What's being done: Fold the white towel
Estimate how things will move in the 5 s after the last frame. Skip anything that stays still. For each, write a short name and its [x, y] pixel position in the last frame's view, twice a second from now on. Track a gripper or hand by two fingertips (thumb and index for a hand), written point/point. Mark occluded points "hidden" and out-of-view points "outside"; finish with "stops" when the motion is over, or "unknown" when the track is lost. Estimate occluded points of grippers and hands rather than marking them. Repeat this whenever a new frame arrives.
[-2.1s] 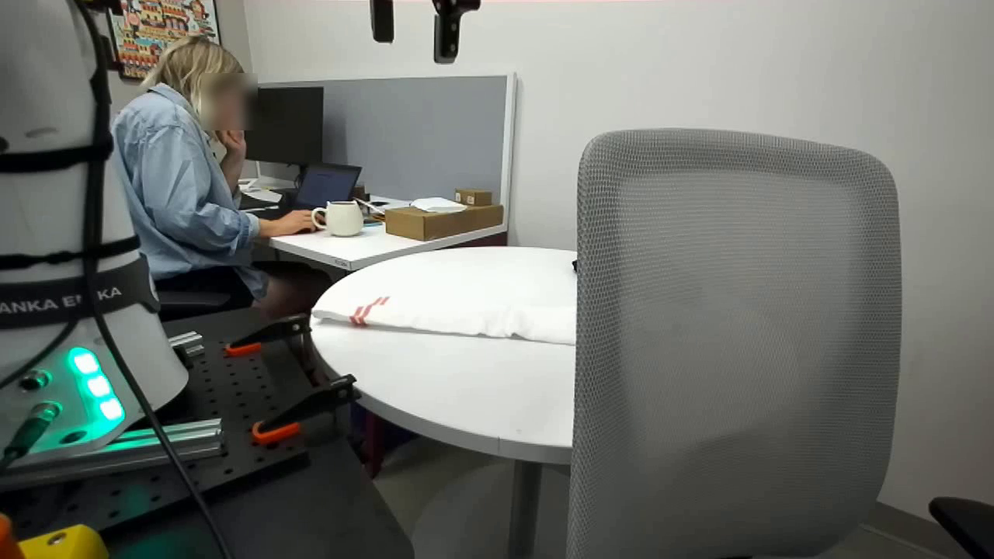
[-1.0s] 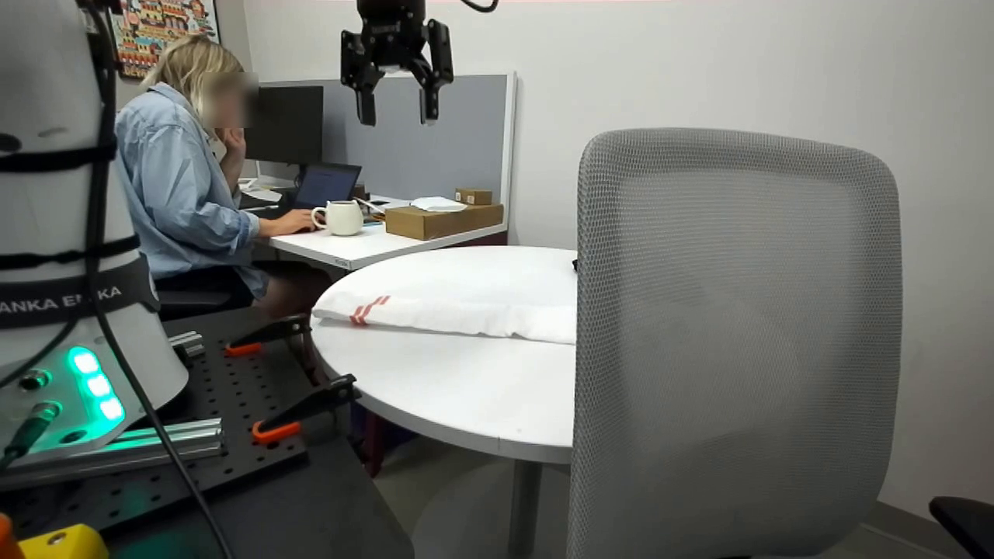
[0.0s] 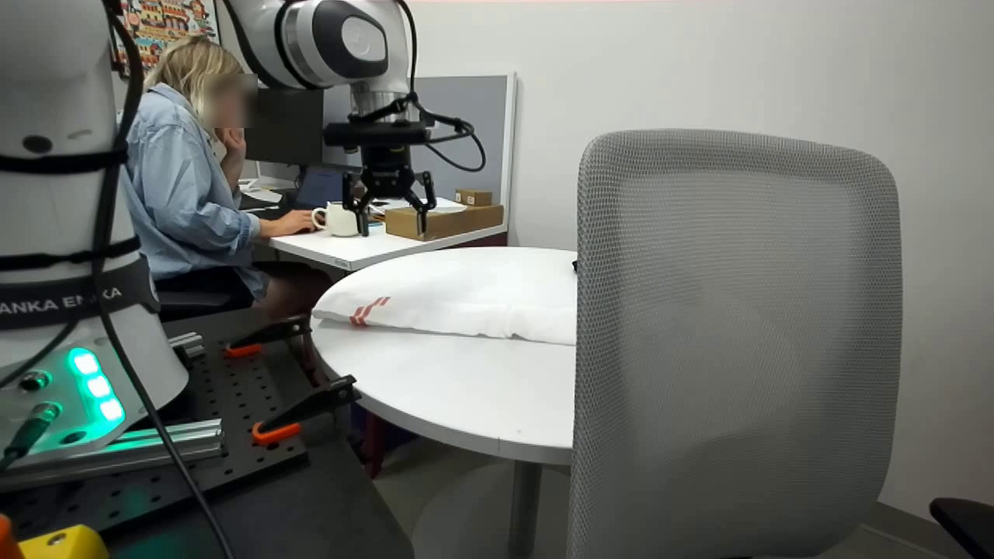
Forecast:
white towel with red stripes: [472, 314] [472, 314] [472, 314] [472, 314] [472, 314] [475, 314] [472, 306] [445, 291] [431, 281] [452, 280] [480, 273]
gripper: [420, 235]/[369, 236] [375, 268]/[324, 268] [356, 291]/[304, 293] [348, 305]/[309, 311] [336, 310]/[327, 312] [350, 305]/[345, 305] [368, 263]/[364, 263] [337, 202]/[333, 202] [357, 144]/[353, 144] [424, 140]/[420, 141] [491, 117]/[487, 118]

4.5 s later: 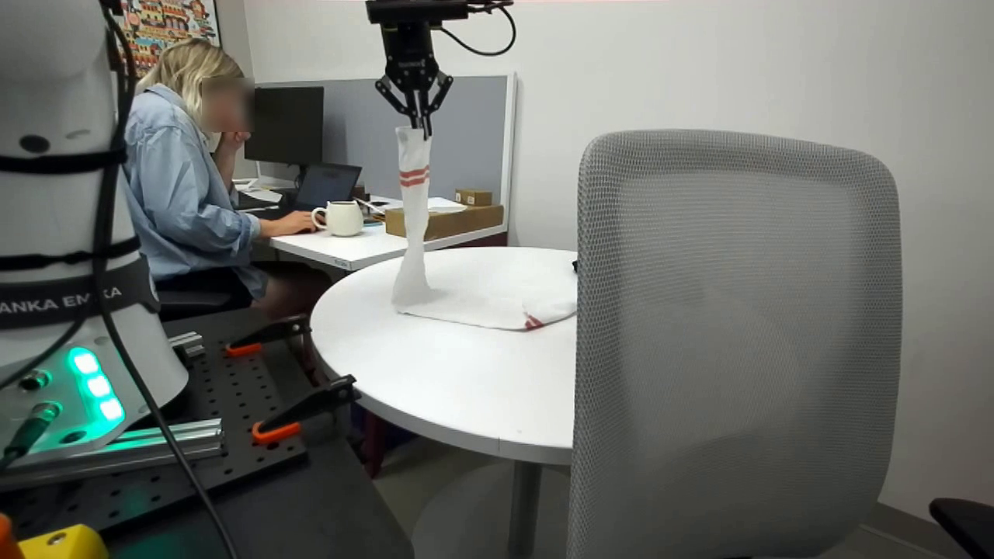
white towel with red stripes: [453, 279] [481, 274] [491, 279] [479, 279] [467, 278] [461, 274] [469, 269] [490, 264] [514, 263] [529, 271] [536, 282]
human hand on the left: [230, 134]/[242, 126] [230, 134]/[242, 126] [230, 134]/[242, 126] [230, 134]/[242, 126] [230, 134]/[242, 126] [230, 134]/[242, 126] [230, 134]/[242, 126] [230, 134]/[242, 126] [230, 134]/[242, 126] [236, 144]/[248, 137] [249, 166]/[262, 161]
gripper: [428, 139]/[425, 140] [494, 117]/[490, 118] [509, 149]/[505, 150] [502, 174]/[498, 174] [450, 142]/[446, 142] [412, 113]/[409, 114] [440, 104]/[436, 105] [508, 77]/[504, 78] [560, 100]/[556, 101] [607, 139]/[603, 140] [642, 154]/[638, 155]

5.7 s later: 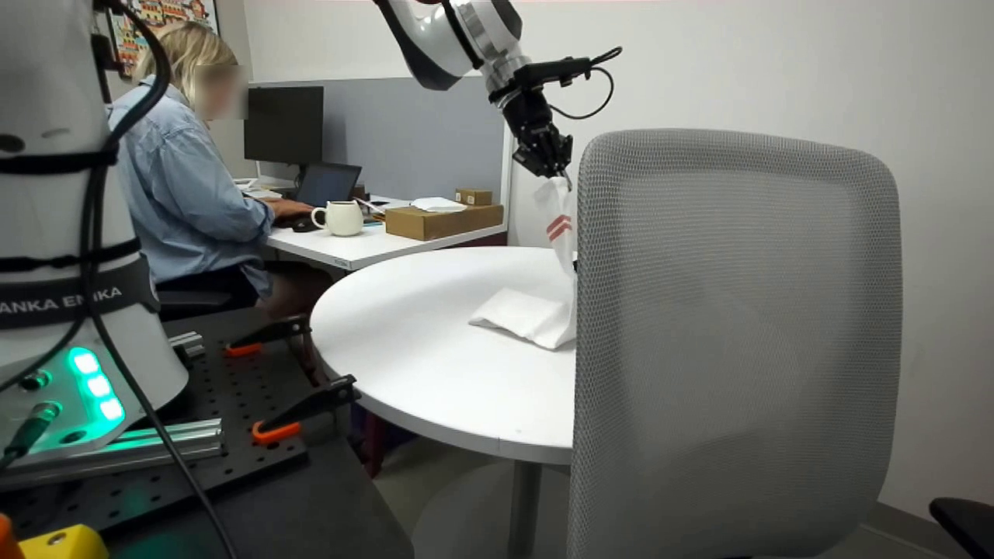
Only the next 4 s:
white towel with red stripes: [545, 298] [529, 301] [521, 300] [518, 301] [522, 304] [535, 306] [535, 323] stops
gripper: [567, 192]/[564, 193] [505, 217]/[502, 218] [462, 229]/[458, 229] [477, 236]/[473, 235] [514, 250]/[510, 250] [564, 264]/[551, 264] [595, 266]/[549, 267] [579, 245]/[523, 246] [501, 195]/[451, 190]

